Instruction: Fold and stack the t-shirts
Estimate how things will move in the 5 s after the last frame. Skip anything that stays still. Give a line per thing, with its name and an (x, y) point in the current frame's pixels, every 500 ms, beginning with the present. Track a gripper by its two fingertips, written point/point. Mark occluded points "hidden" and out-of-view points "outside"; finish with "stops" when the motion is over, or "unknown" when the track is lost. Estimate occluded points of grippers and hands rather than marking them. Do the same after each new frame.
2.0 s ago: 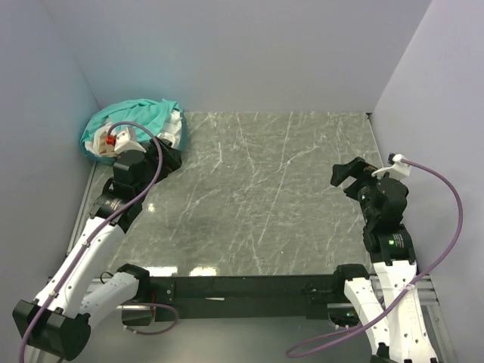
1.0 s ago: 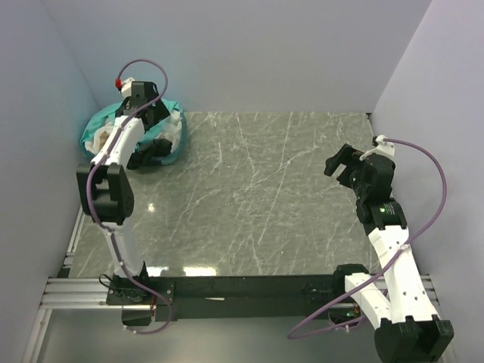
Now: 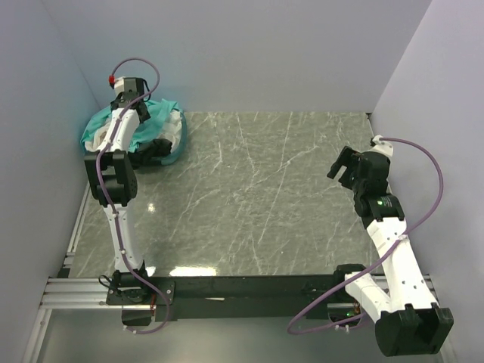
teal t-shirt: (134, 123) (134, 123) (132, 109) (142, 77) (222, 111) (252, 173) (259, 188) (259, 188) (258, 187) (255, 179) (258, 154)
robot's left gripper: (128, 125)/(139, 119) (135, 120)/(135, 120) (126, 82)/(126, 82) (125, 21)/(125, 21) (219, 45)/(219, 45) (218, 152)/(238, 148) (204, 185)/(224, 177) (215, 182)/(216, 181) (215, 179)/(215, 179) (216, 169)/(216, 169) (198, 101)/(198, 101)
robot's right gripper: (334, 166)/(357, 176) (337, 166)/(360, 176) (337, 166)/(360, 176) (336, 165)/(359, 175) (340, 163)/(363, 175) (330, 166)/(353, 177) (286, 197)/(308, 202) (286, 218)/(306, 225) (280, 226)/(297, 232) (292, 195)/(292, 195) (332, 129)/(332, 129)

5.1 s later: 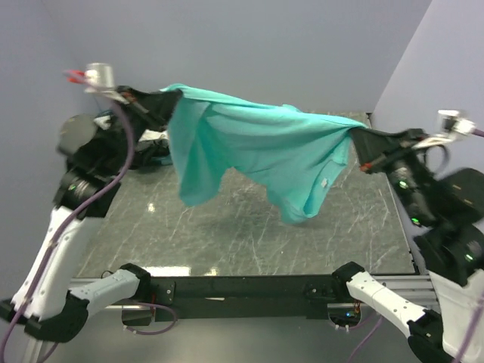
teal t-shirt: (259, 147) (246, 154) (267, 122) (285, 124) (292, 160) (292, 160) (292, 160) (292, 160) (278, 163) (262, 169) (262, 169)
robot's left gripper: (180, 90)/(180, 90) (182, 62)/(182, 62) (201, 45)/(201, 45) (225, 147)/(234, 153) (198, 193)/(219, 190) (197, 187)/(217, 179) (201, 180)/(209, 176) (205, 176)/(205, 176) (181, 189)/(181, 189) (176, 200)/(176, 200) (177, 199)/(177, 199)
robot's right gripper: (349, 122)/(349, 122) (353, 94)/(353, 94) (343, 60)/(343, 60) (340, 161)/(340, 161) (324, 204)/(345, 215) (328, 194)/(350, 208) (332, 192)/(353, 206) (332, 192)/(354, 205) (319, 194)/(341, 205) (303, 206)/(323, 214) (305, 196)/(319, 202)

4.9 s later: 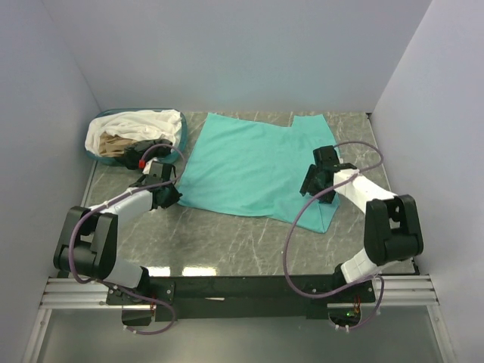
robot's left gripper: (177, 199)/(177, 199) (178, 199)/(178, 199) (178, 199)/(178, 199) (178, 192)/(178, 192) (176, 197)/(176, 197) (179, 194)/(179, 194) (186, 175)/(186, 175) (187, 167)/(187, 167) (181, 170)/(201, 157) (196, 174)/(216, 163) (196, 190)/(216, 178)
robot's right gripper: (304, 195)/(319, 201) (310, 198)/(320, 202) (313, 199)/(313, 199) (320, 190)/(320, 190) (331, 203)/(331, 203) (332, 200)/(332, 200) (335, 176)/(335, 176) (328, 165)/(328, 165) (320, 154)/(339, 163) (306, 176)/(325, 185) (305, 196)/(324, 207)

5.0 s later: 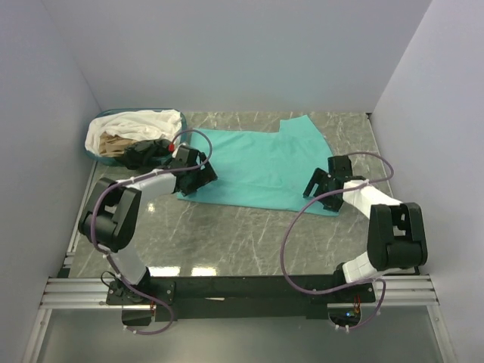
teal t-shirt: (261, 167) (264, 191) (264, 198) stops
robot's left gripper: (196, 190)/(216, 178) (200, 223)/(220, 210) (191, 203)/(213, 190) (194, 157)/(215, 146) (191, 164)/(208, 155) (189, 168)/(199, 162) (193, 167)/(193, 167) (196, 169)/(196, 169) stops
robot's right gripper: (305, 196)/(324, 207) (313, 216)/(331, 230) (322, 194)/(342, 209) (319, 190)/(340, 201) (320, 190)/(340, 201) (320, 191)/(340, 202) (318, 179)/(337, 190) (296, 128)/(314, 132) (290, 130)/(307, 134) (289, 142)/(305, 145) (296, 143)/(297, 144)

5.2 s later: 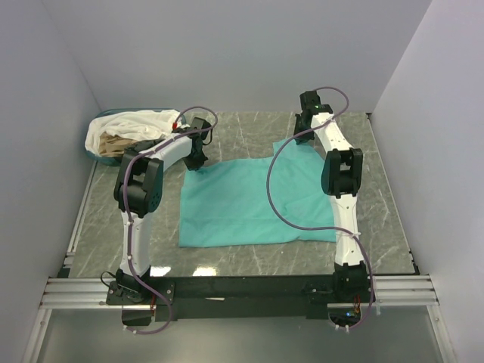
teal t-shirt: (264, 198) (264, 198) (264, 198) (263, 199) (263, 198) (263, 198) (264, 199) (265, 207) (265, 212) stops
robot's left gripper: (196, 169)/(196, 169) (196, 171)/(196, 171) (197, 170)/(197, 170) (195, 174)/(195, 174) (195, 171)/(195, 171) (192, 166)/(192, 166) (196, 175)/(196, 175) (195, 185)/(195, 185) (190, 194)/(190, 194) (190, 204)/(192, 203) (178, 207)/(202, 196)
robot's right gripper: (297, 143)/(297, 143) (292, 133)/(300, 134) (291, 136)/(307, 141) (287, 143)/(290, 144) (294, 141)/(294, 141) (299, 131)/(299, 131) (303, 147)/(303, 147) (312, 165)/(312, 165) (323, 185)/(323, 185) (326, 197)/(326, 197) (311, 203)/(331, 212)

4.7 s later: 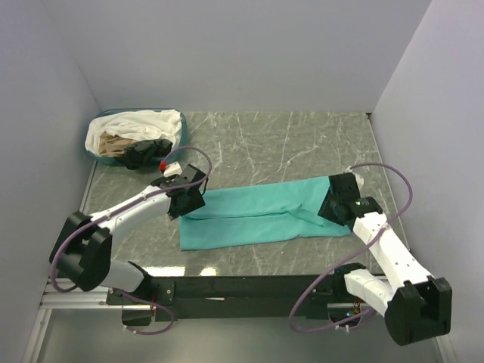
teal t-shirt: (265, 213) (265, 213) (265, 213) (265, 213) (265, 213) (265, 213) (265, 213) (264, 188) (259, 186) (254, 190) (254, 190)
robot's left gripper: (178, 213)/(196, 205) (189, 204)/(213, 195) (190, 212)/(214, 204) (190, 213)/(213, 205) (188, 215)/(212, 206) (188, 215)/(212, 206) (190, 216)/(214, 208) (204, 220)/(227, 212) (242, 236)/(265, 232) (246, 242)/(270, 241) (219, 241)/(244, 239)
robot's right gripper: (322, 213)/(332, 217) (299, 190)/(319, 199) (289, 218)/(308, 225) (283, 202)/(302, 208) (274, 224)/(293, 228) (281, 198)/(300, 204) (298, 205)/(315, 217) (288, 159)/(304, 168) (257, 141)/(273, 146) (251, 124)/(268, 128) (284, 146)/(306, 152)

